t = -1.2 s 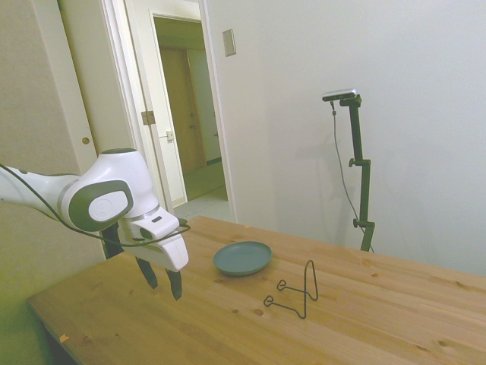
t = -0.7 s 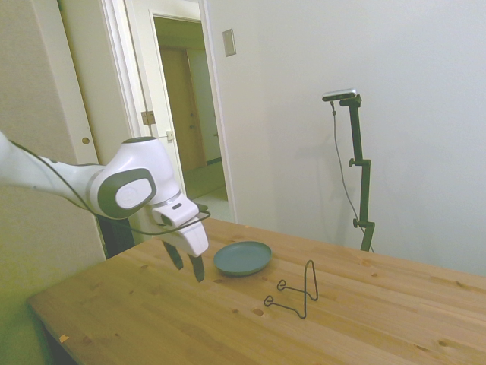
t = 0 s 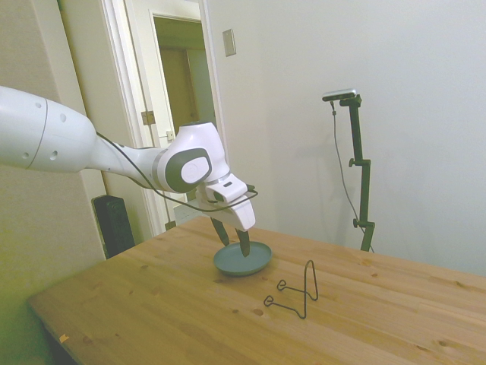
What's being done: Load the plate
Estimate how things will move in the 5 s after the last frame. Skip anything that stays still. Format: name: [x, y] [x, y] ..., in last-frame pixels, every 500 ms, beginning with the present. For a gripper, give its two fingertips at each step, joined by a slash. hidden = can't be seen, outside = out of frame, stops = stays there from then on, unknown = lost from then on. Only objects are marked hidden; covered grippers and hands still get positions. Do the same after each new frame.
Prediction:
gripper: [246, 252]/[228, 242] [256, 249]/[241, 237] [276, 251]/[257, 241] [282, 264]/[263, 250] [279, 264]/[260, 249] [275, 267]/[256, 252] [270, 267]/[251, 252] [269, 267]/[250, 252] [266, 266]/[254, 257] [263, 264]/[259, 261] [262, 261]/[262, 261]

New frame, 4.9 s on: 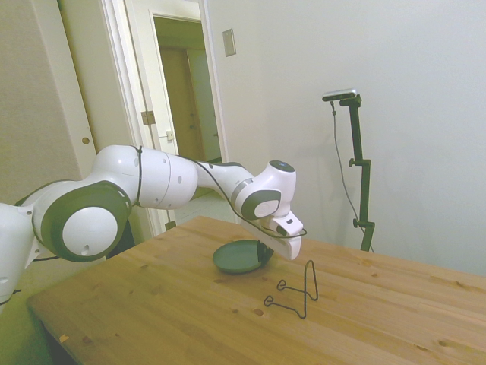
teal plate: [243, 256] [241, 239] [248, 219] [268, 228] [274, 247] [280, 262] [283, 258] [289, 253] [298, 248] [304, 262] [307, 269]
black wire plate stand: [295, 293] [295, 293] [295, 293] [295, 293] [295, 293] [297, 293] [306, 292] [311, 292] stops
gripper: [262, 262]/[262, 262] [258, 241]/[258, 241] [265, 212]/[265, 212] [285, 207]/[285, 207] [283, 216]/[283, 216] [295, 235]/[295, 235] [299, 232]/[299, 232] [296, 224]/[296, 224] [304, 211]/[304, 211] [311, 229]/[311, 229] [311, 232]/[311, 232]

